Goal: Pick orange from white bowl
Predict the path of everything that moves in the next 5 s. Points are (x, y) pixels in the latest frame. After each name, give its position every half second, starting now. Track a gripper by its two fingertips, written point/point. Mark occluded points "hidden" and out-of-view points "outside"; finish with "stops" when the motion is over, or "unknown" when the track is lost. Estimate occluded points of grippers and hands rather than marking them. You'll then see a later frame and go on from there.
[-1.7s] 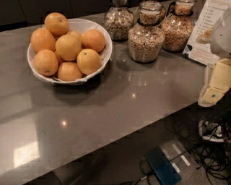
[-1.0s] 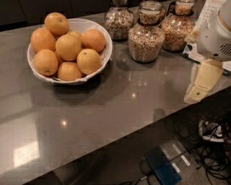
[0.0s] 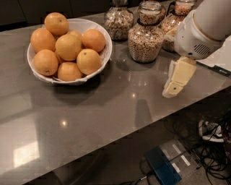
robot gripper with yellow fingers: (166, 95)/(165, 37) (148, 88)/(145, 29) (134, 83)/(129, 24) (128, 81)/(122, 22) (119, 77)/(113, 19) (109, 72)/(102, 14) (99, 67)/(91, 9) (95, 66)/(88, 8) (90, 64)/(84, 11) (86, 63)/(80, 15) (81, 60)/(75, 17)

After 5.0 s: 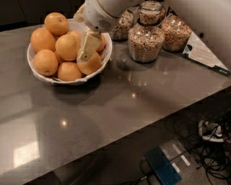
robot gripper with yellow fingers: (81, 60)/(75, 17) (76, 59)/(70, 17) (72, 59)/(66, 19) (71, 61)/(65, 19) (71, 62)/(65, 18) (69, 62)/(64, 22) (66, 63)/(62, 25) (65, 65)/(62, 29) (64, 68)/(61, 32) (63, 63)/(62, 36) (63, 61)/(63, 37)

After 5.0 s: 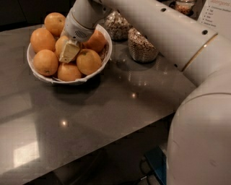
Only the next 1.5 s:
robot gripper with yellow fingers: (63, 61)/(63, 37) (63, 61)/(63, 37) (64, 59)/(62, 34) (64, 58)/(62, 32)

